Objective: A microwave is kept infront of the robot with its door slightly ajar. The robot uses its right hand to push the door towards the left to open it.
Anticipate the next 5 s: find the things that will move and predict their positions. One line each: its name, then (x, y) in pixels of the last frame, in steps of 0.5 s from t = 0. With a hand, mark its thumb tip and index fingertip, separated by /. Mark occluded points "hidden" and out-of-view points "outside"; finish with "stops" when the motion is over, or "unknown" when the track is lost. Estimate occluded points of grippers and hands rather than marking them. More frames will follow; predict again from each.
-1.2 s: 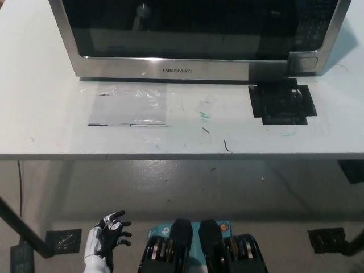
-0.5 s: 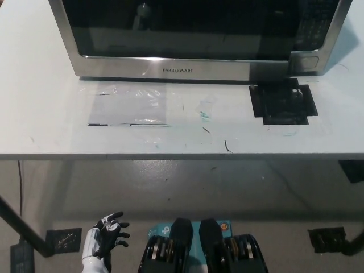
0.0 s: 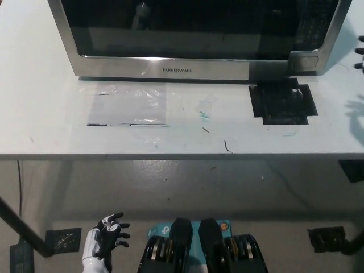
microwave door with steel frame and dark glass: (176, 30) (176, 30) (176, 30) (175, 30) (171, 34) (170, 44) (165, 60) (148, 80) (123, 99) (79, 111) (49, 117)
right robot hand: (356, 66)/(359, 38) (326, 39)/(337, 11) (312, 28)/(328, 2) (298, 32)/(309, 6) (294, 47)/(302, 18) (290, 93)/(294, 58) (273, 142)/(274, 100) (237, 185)/(234, 147) (208, 220)/(201, 184) (235, 218)/(228, 180) (297, 214)/(296, 183)

